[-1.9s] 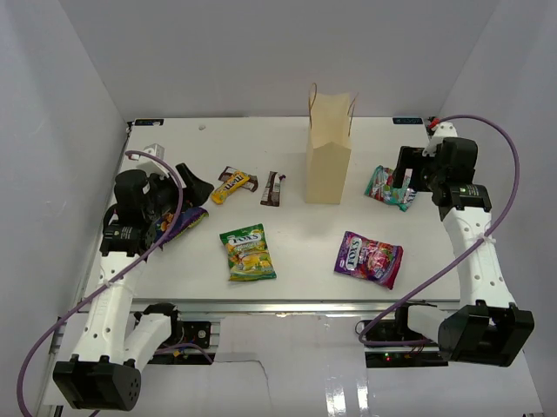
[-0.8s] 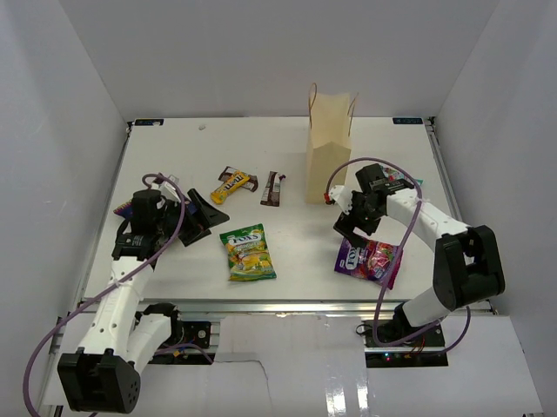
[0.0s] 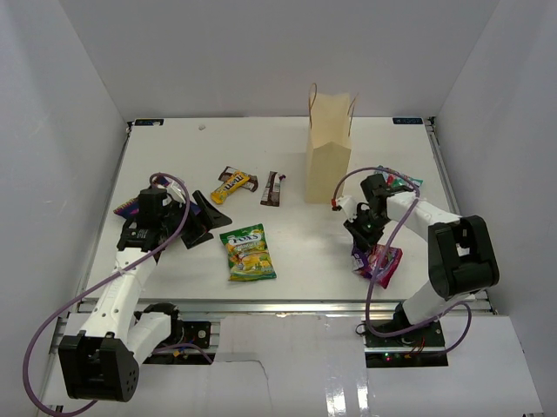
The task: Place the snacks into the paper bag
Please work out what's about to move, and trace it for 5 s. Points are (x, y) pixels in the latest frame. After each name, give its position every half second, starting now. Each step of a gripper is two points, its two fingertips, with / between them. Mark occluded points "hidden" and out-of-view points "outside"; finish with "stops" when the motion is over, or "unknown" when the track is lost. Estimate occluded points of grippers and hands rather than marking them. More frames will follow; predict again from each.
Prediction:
purple Fox's candy bag: (376, 262) (356, 219) (336, 108) (328, 82) (324, 111) (330, 149) (331, 156) (331, 156) (331, 156) (331, 156) hidden
green Fox's candy bag: (248, 254) (248, 254) (248, 254) (248, 254) (248, 254) (248, 254) (248, 254) (249, 252) (251, 233) (292, 117) (315, 89)
robot's left gripper: (213, 234)/(230, 220) (214, 228)/(231, 215) (214, 224)/(231, 211) (214, 223)/(231, 211) (214, 223)/(231, 211) (213, 225)/(231, 212) (217, 254)/(239, 239) (226, 257)/(247, 246) (244, 230)/(246, 230) (278, 114)/(279, 114) (323, 70)/(325, 70)
robot's right gripper: (360, 250)/(361, 249) (344, 215)/(345, 213) (332, 73)/(333, 72) (323, 55)/(324, 54) (317, 92)/(329, 73) (326, 87)/(340, 63) (353, 148)/(375, 130) (354, 200)/(374, 184) (354, 203)/(372, 186) (358, 201)/(377, 185) (363, 198)/(384, 183)

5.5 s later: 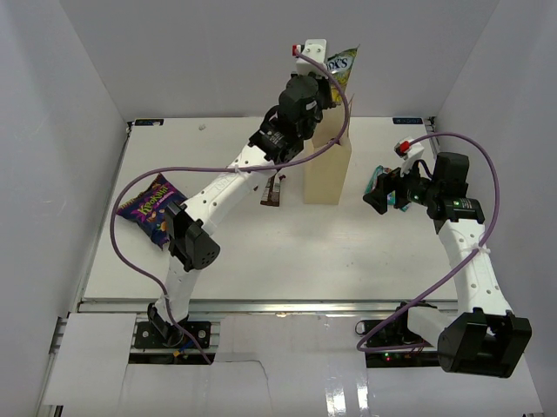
green Fox's candy bag: (333, 80) (331, 122) (327, 145) (326, 146) stops
teal candy bag: (393, 188) (393, 188) (393, 188) (393, 188) (394, 188) (400, 195) (386, 168) (345, 88) (327, 123) (320, 142) (320, 142)
robot's left gripper: (325, 76)/(328, 76) (324, 88)/(330, 89) (319, 89)/(348, 92) (236, 153)/(267, 151) (218, 207)/(245, 198) (216, 213)/(242, 201) (209, 215)/(234, 203) (208, 217)/(232, 204) (207, 226)/(230, 211) (192, 223)/(212, 203) (144, 215)/(159, 192)
robot's right gripper: (364, 196)/(386, 183) (364, 197)/(386, 184) (372, 193)/(398, 185) (381, 203)/(397, 185) (377, 197)/(391, 179) (387, 190)/(388, 189) (381, 168)/(382, 166) (337, 80)/(339, 78) (326, 91)/(336, 84) (338, 95)/(357, 75) (362, 184)/(378, 169)

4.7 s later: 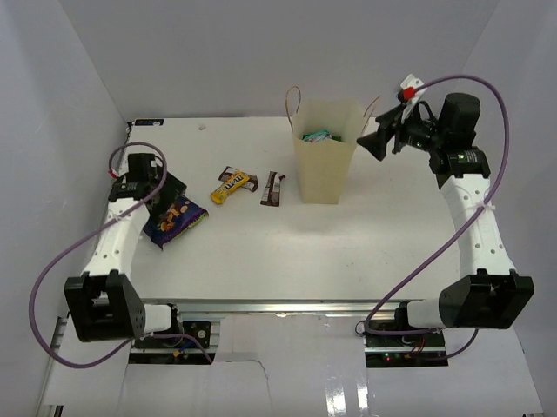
large dark blue Krokant bag: (161, 211) (161, 211) (163, 211) (166, 207) (176, 186) (206, 128) (273, 79) (316, 82) (337, 106) (344, 139) (344, 139)
robot's left gripper: (164, 215)/(182, 193) (125, 220)/(137, 196) (141, 221)/(150, 203) (146, 204)/(150, 198) (166, 179)/(168, 173) (199, 119)/(202, 115) (270, 45)/(273, 41) (311, 65)/(316, 61) (340, 85)/(348, 83) (332, 75)/(350, 72) (296, 63)/(318, 62)
robot's right gripper: (356, 139)/(374, 119) (361, 189)/(377, 174) (361, 193)/(377, 178) (362, 194)/(377, 180) (362, 194)/(377, 180) (363, 194)/(379, 180) (365, 193)/(380, 180) (365, 193)/(381, 180) (365, 195)/(381, 182) (365, 195)/(381, 182) (357, 206)/(367, 187)

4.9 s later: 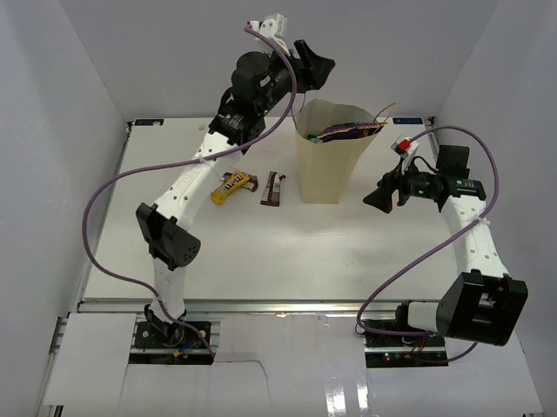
brown snack bar: (272, 189) (272, 189) hidden (272, 189) (273, 198) (260, 202) (308, 110) (329, 114) (336, 115) (332, 116) (325, 129)
robot's left gripper: (312, 61)/(333, 60) (211, 164)/(238, 158) (173, 220)/(196, 204) (182, 228)/(205, 212) (187, 228)/(210, 213) (193, 229)/(220, 218) (201, 217)/(229, 211) (201, 198)/(227, 194) (205, 186)/(231, 188) (208, 184)/(234, 187) (210, 183)/(235, 187)
robot's right gripper: (363, 199)/(376, 184) (286, 234)/(288, 208) (250, 197)/(274, 184) (259, 192)/(282, 185) (270, 198)/(273, 197) (258, 209)/(259, 206) (316, 98)/(318, 94) (338, 120)/(343, 110) (332, 119)/(343, 96) (328, 119)/(336, 105) (322, 130)/(325, 119)

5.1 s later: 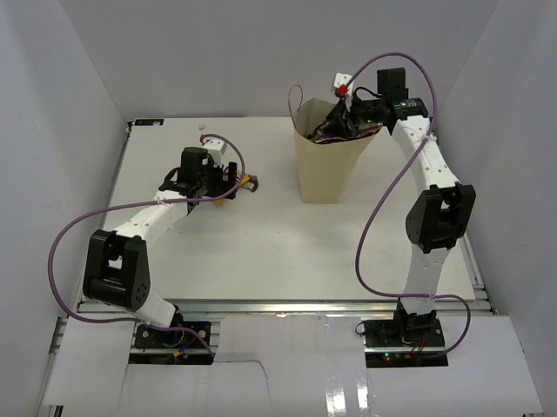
yellow M&M's packet: (230, 187) (230, 187) (229, 187) (245, 167) (259, 193) (259, 191) (268, 177) (302, 134) (332, 99) (314, 126) (311, 130)
robot's left gripper: (210, 183)/(235, 188) (214, 179)/(237, 186) (229, 184)/(231, 185) (244, 164)/(244, 164) (259, 190)/(259, 190) (260, 190)/(260, 190) (252, 181)/(260, 183) (226, 168)/(241, 157) (224, 191)/(236, 170) (230, 192)/(242, 169) (237, 180)/(247, 166)
robot's right gripper: (322, 130)/(325, 119) (328, 134)/(335, 115) (342, 148)/(350, 131) (310, 185)/(309, 162) (274, 209)/(282, 183) (248, 202)/(260, 190) (249, 201)/(252, 197) (304, 117)/(308, 111) (321, 116)/(331, 108) (322, 115)/(341, 97) (330, 154)/(347, 134)

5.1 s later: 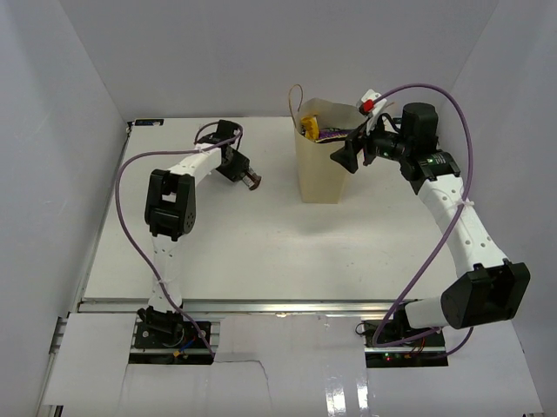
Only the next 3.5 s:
brown and purple snack bar: (245, 175) (247, 183) (259, 210) (262, 217) (279, 169) (309, 110) (321, 110) (323, 125)
robot's left gripper: (239, 179)/(245, 170) (242, 185)/(243, 184) (257, 212)/(257, 212) (260, 216)/(261, 216) (249, 213)/(260, 215) (237, 201)/(253, 205) (229, 198)/(249, 202) (226, 196)/(248, 199)
robot's right gripper: (331, 155)/(347, 136) (322, 183)/(326, 156) (281, 217)/(293, 204) (257, 213)/(264, 213) (263, 197)/(264, 195) (323, 74)/(326, 71) (315, 122)/(336, 100) (370, 145)/(403, 135)

